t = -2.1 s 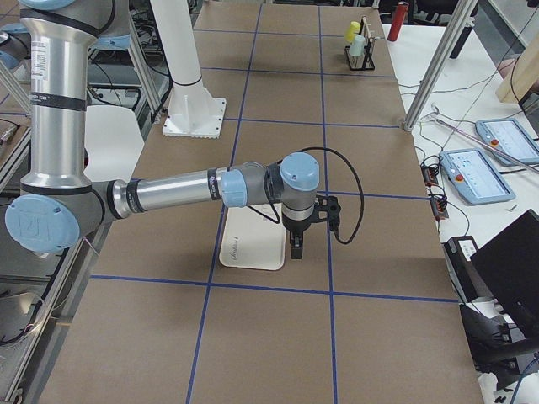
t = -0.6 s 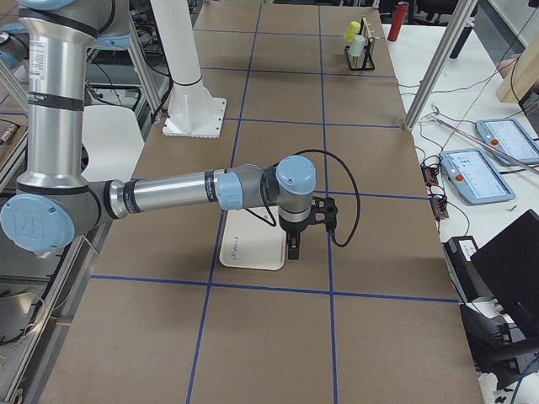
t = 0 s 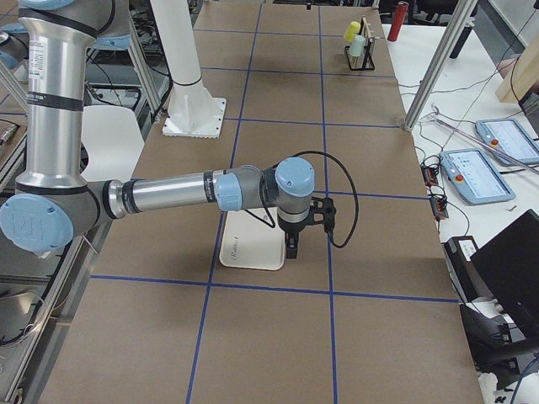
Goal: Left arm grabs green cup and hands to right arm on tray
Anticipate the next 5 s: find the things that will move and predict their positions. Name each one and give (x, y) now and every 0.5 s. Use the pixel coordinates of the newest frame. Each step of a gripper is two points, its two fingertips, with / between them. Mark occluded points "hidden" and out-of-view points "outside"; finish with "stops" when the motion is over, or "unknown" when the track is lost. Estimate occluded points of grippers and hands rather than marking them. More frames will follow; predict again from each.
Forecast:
pale green cup: (357, 45) (357, 45) (357, 45) (357, 45) (357, 45) (357, 45) (357, 45) (356, 43) (355, 35) (353, 28) (343, 30)
robot's left gripper: (307, 5)/(306, 12) (325, 20)/(325, 28) (339, 30)/(339, 39) (347, 33)/(347, 43) (352, 36)/(352, 46) (353, 38)/(354, 48) (354, 40)/(355, 50) (355, 41)/(355, 50) (359, 33)/(360, 41) (353, 23)/(353, 30) (341, 15)/(342, 21)
robot's right gripper: (291, 226)/(291, 254) (290, 223)/(292, 251) (289, 223)/(292, 251) (290, 223)/(293, 250) (290, 222)/(293, 250) (290, 221)/(294, 249) (290, 221)/(294, 249) (290, 221)/(294, 249) (290, 221)/(294, 249) (292, 220)/(295, 248) (294, 210)/(299, 237)

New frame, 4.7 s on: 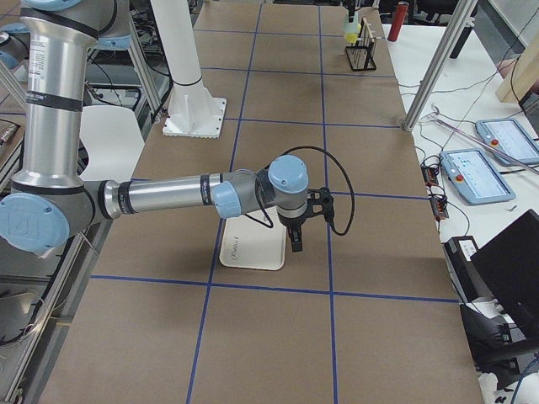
pale green cup: (352, 24) (336, 34) (320, 44) (306, 50) (302, 44) (297, 38) (294, 33) (291, 31) (289, 29) (283, 27) (277, 26)
robot's left gripper: (348, 17)/(348, 24) (332, 22)/(334, 27) (311, 44)/(316, 45) (301, 52)/(309, 49) (293, 51)/(304, 46) (290, 43)/(303, 33) (284, 32)/(297, 23) (282, 31)/(295, 21) (280, 31)/(294, 21) (274, 29)/(288, 20) (269, 28)/(283, 19)
robot's right gripper: (292, 219)/(297, 246) (296, 199)/(302, 226) (311, 163)/(318, 188) (316, 132)/(320, 156) (310, 104)/(312, 129) (302, 78)/(298, 103) (297, 57)/(291, 81) (289, 49)/(284, 72) (284, 41)/(279, 64) (280, 34)/(275, 57) (278, 31)/(273, 51)

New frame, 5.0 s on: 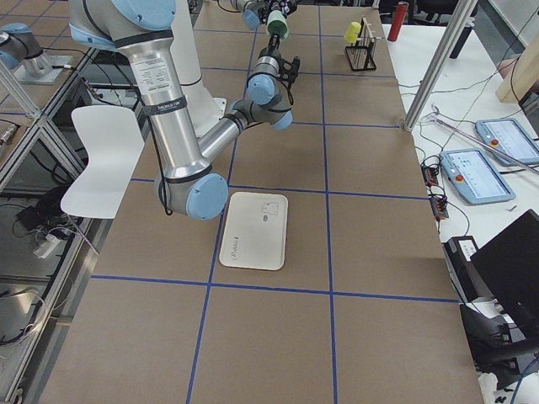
pale green cup: (277, 26) (275, 27) (273, 29) (275, 31) (281, 37) (301, 72) (293, 121) (285, 170) (277, 208) (268, 214) (260, 221)
robot's left gripper: (269, 28)/(284, 19) (266, 29)/(281, 20) (263, 31)/(278, 22) (260, 30)/(281, 18) (269, 32)/(288, 19) (286, 40)/(301, 28) (303, 35)/(313, 29) (309, 33)/(317, 34) stops
robot's right gripper: (278, 31)/(273, 51) (275, 31)/(271, 47) (272, 36)/(271, 41) (271, 38)/(271, 39) (282, 44)/(282, 45) (300, 80)/(300, 81) (309, 132)/(309, 133) (301, 185)/(301, 186) (277, 214)/(278, 215) (265, 227)/(265, 228) (262, 230)/(262, 231)

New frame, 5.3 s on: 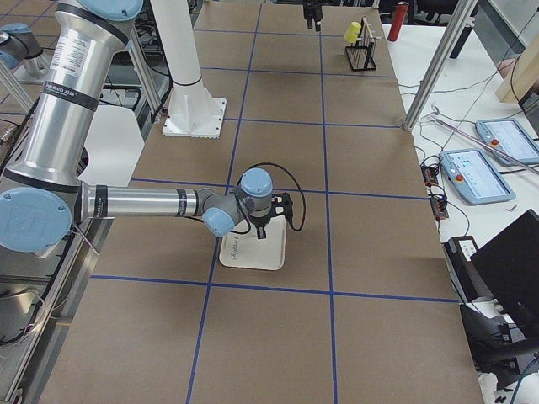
robot's left gripper: (309, 32)/(317, 34) (309, 32)/(316, 33) (310, 22)/(316, 24) (312, 7)/(314, 12) outside outside outside stops
robot's right gripper: (261, 230)/(261, 231) (260, 222)/(261, 235) (265, 206)/(268, 231) (289, 207)/(292, 233) (305, 213)/(309, 241) (307, 224)/(309, 253) (313, 222)/(314, 250) (310, 229)/(312, 257) (306, 235)/(309, 262) stops

